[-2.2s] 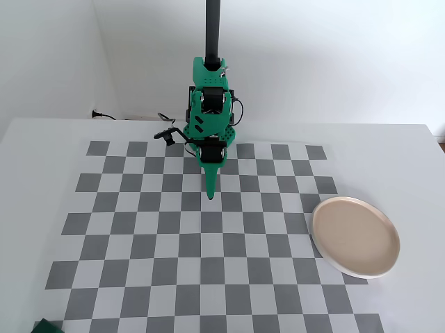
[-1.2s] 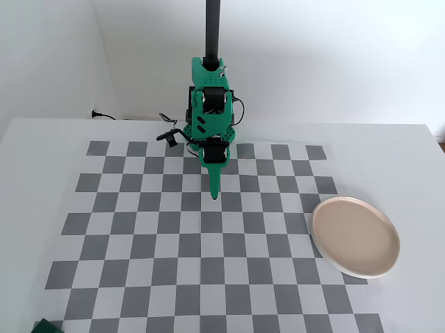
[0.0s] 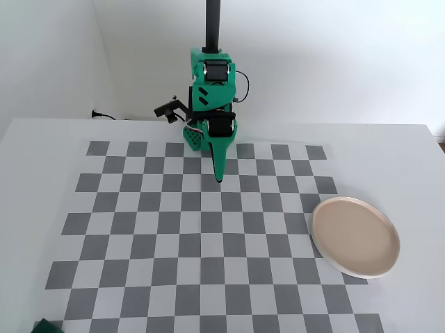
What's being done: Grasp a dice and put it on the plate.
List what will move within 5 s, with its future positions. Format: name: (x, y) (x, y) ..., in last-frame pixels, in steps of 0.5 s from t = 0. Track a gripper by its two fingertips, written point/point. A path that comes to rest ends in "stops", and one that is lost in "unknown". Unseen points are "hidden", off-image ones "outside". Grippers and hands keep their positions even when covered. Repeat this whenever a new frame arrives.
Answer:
gripper: (218, 184)/(218, 184) (200, 188)/(200, 188) (158, 211)/(159, 211) (75, 239)/(81, 243) (44, 256)/(58, 269) (30, 296)/(40, 308) (21, 315)/outside (20, 315)/outside (5, 309)/outside (25, 314)/outside (31, 323)/outside

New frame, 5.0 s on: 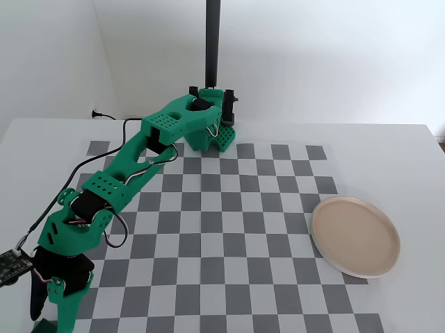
dark green cube: (47, 332) (47, 332) (44, 332) (38, 330) (39, 324) (40, 318) (56, 319) (75, 321) (133, 303) (218, 271) (278, 250)
gripper: (31, 323)/outside (36, 325)/outside (35, 326)/outside (35, 327)/outside (44, 320)/(52, 332) (39, 308)/(48, 321) (34, 311)/(43, 324) (46, 318)/(58, 330) (130, 303)/(147, 310) (208, 269)/(227, 270) (282, 252)/(299, 248)

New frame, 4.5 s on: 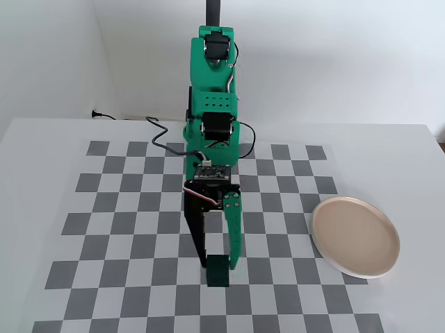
dark green cube: (218, 271) (278, 250) (339, 230) (354, 222) (350, 215) (347, 210) stops
gripper: (208, 269)/(227, 270) (282, 252)/(299, 248) (329, 234)/(342, 226) (350, 226)/(358, 217) (345, 220)/(362, 204) (345, 228)/(364, 213) (336, 218)/(358, 204) (286, 199)/(309, 192) (229, 200)/(229, 200) (212, 203)/(212, 203) (202, 208)/(202, 208)

